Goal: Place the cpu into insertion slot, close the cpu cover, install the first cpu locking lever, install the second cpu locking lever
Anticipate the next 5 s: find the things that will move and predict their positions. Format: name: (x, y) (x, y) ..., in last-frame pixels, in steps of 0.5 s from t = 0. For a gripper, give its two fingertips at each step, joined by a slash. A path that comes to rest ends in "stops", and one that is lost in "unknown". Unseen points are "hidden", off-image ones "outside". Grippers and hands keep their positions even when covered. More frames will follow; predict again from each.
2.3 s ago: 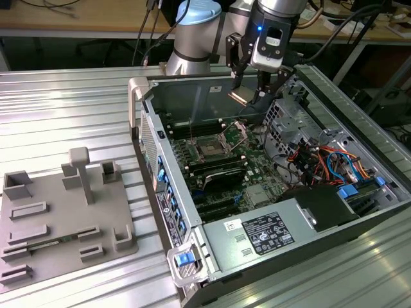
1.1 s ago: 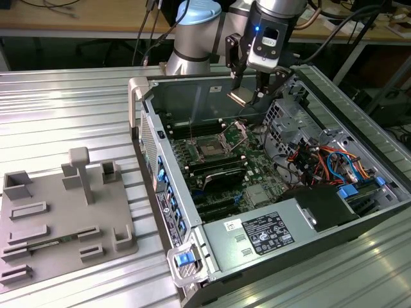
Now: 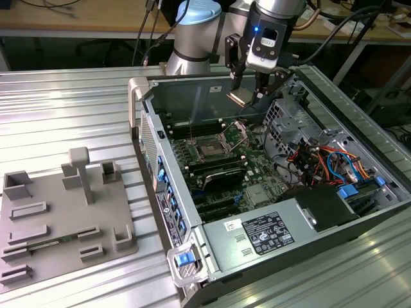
square cpu chip: (241, 97) (241, 97) (241, 98) (241, 98) (241, 99) (241, 99) (238, 102) (235, 105) (232, 108) (228, 110) (225, 113)
gripper: (253, 102)/(236, 89) (252, 102)/(236, 90) (252, 103)/(237, 90) (252, 105)/(238, 91) (252, 105)/(238, 91) (251, 105)/(238, 92) (248, 110)/(237, 96) (245, 112)/(233, 98) (242, 115)/(232, 101) (238, 118)/(228, 104) (235, 120)/(225, 105)

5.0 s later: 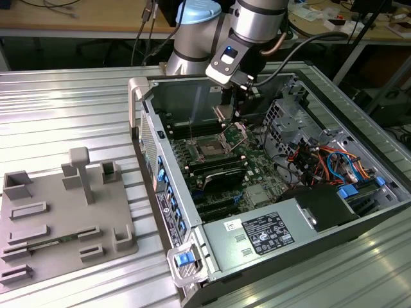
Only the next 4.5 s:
square cpu chip: (225, 113) (225, 113) (224, 113) (223, 115) (219, 120) (216, 124) (212, 129) stops
gripper: (235, 120)/(225, 105) (234, 120)/(225, 105) (234, 120)/(225, 106) (234, 121)/(224, 107) (231, 125)/(222, 110) (228, 127)/(220, 113) (221, 134)/(213, 120) (220, 138)/(212, 124) stops

